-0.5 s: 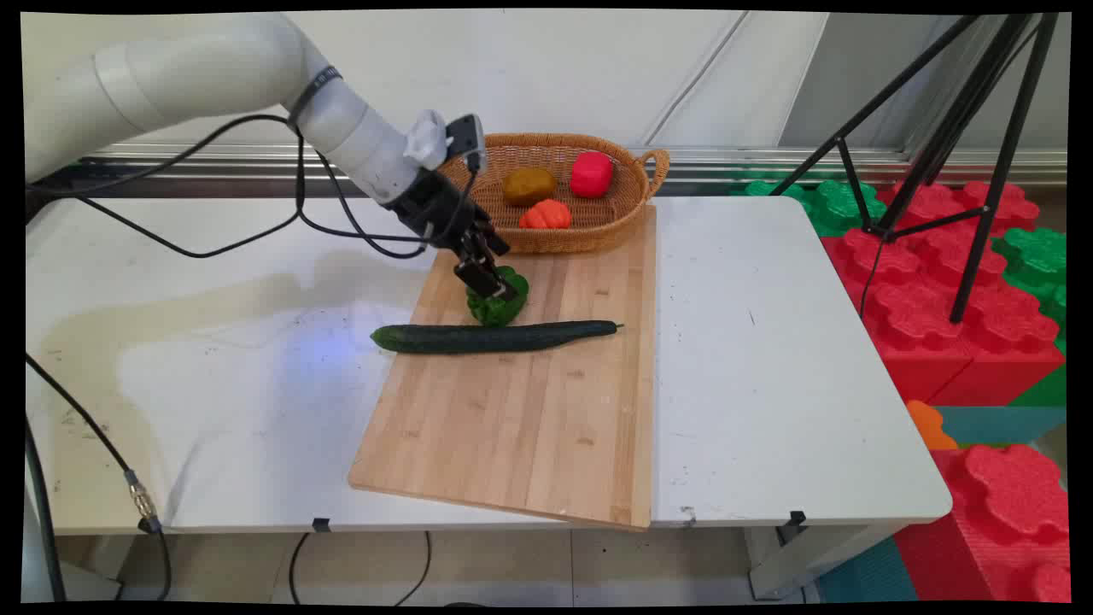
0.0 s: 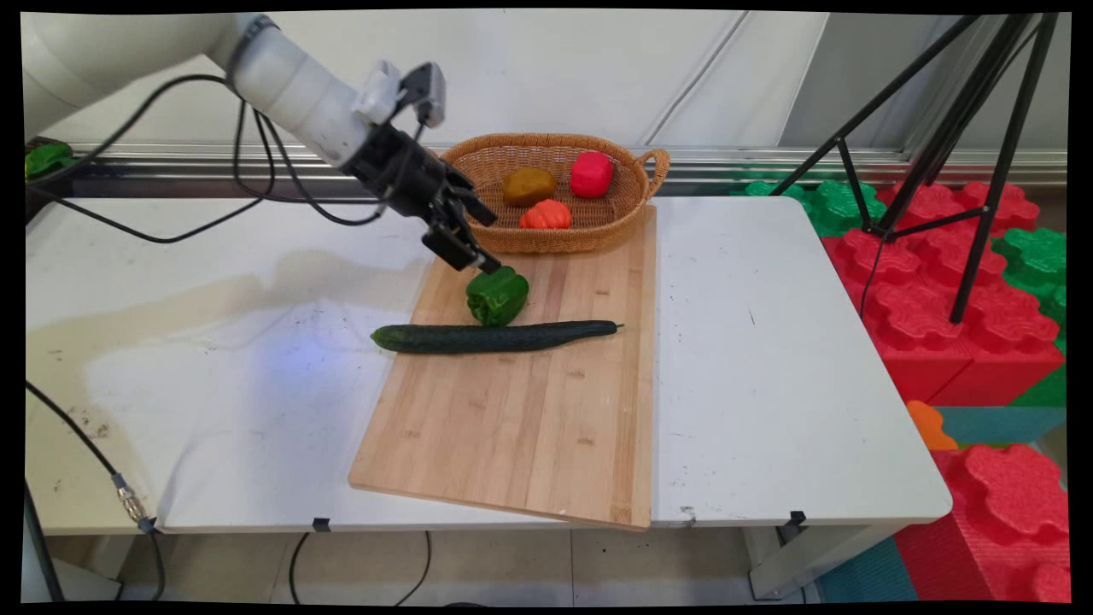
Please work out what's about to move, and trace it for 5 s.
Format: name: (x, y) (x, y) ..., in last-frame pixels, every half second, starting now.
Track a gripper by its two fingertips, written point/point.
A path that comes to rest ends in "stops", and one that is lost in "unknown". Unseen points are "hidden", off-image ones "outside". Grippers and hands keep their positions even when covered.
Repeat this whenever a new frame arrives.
brown potato: (529, 184) (529, 184) (529, 184) (529, 184) (529, 184) (529, 184) (529, 184) (530, 184) (533, 179) (520, 161) (507, 142)
robot gripper: (494, 268)/(492, 220) (483, 230)/(478, 184) (472, 193)/(465, 147) (469, 164)/(459, 119) (486, 163)/(473, 120) (506, 181)/(491, 141) (521, 203)/(509, 166) (528, 210)/(516, 171) (535, 200)/(524, 169) (524, 183)/(512, 150) (513, 165)/(500, 130)

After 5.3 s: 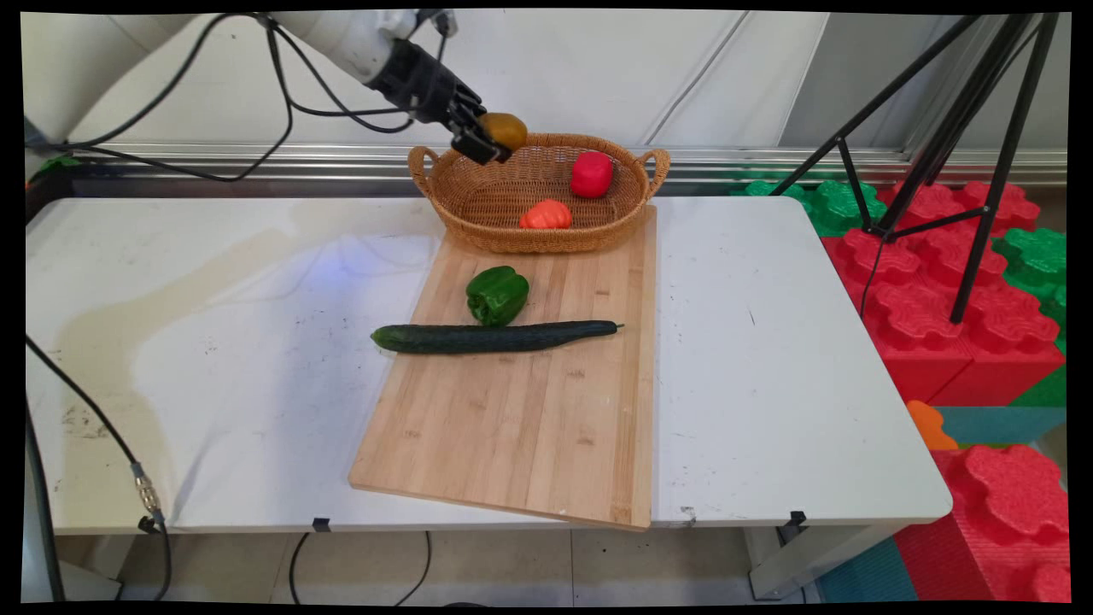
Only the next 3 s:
brown potato: (499, 132) (489, 150) (486, 187) (491, 252) (497, 317) (499, 356) (499, 374)
robot gripper: (506, 157)/(490, 120) (494, 176)/(484, 133) (488, 214)/(482, 167) (490, 279)/(489, 230) (493, 345)/(495, 293) (493, 384)/(497, 330) (492, 401)/(497, 347)

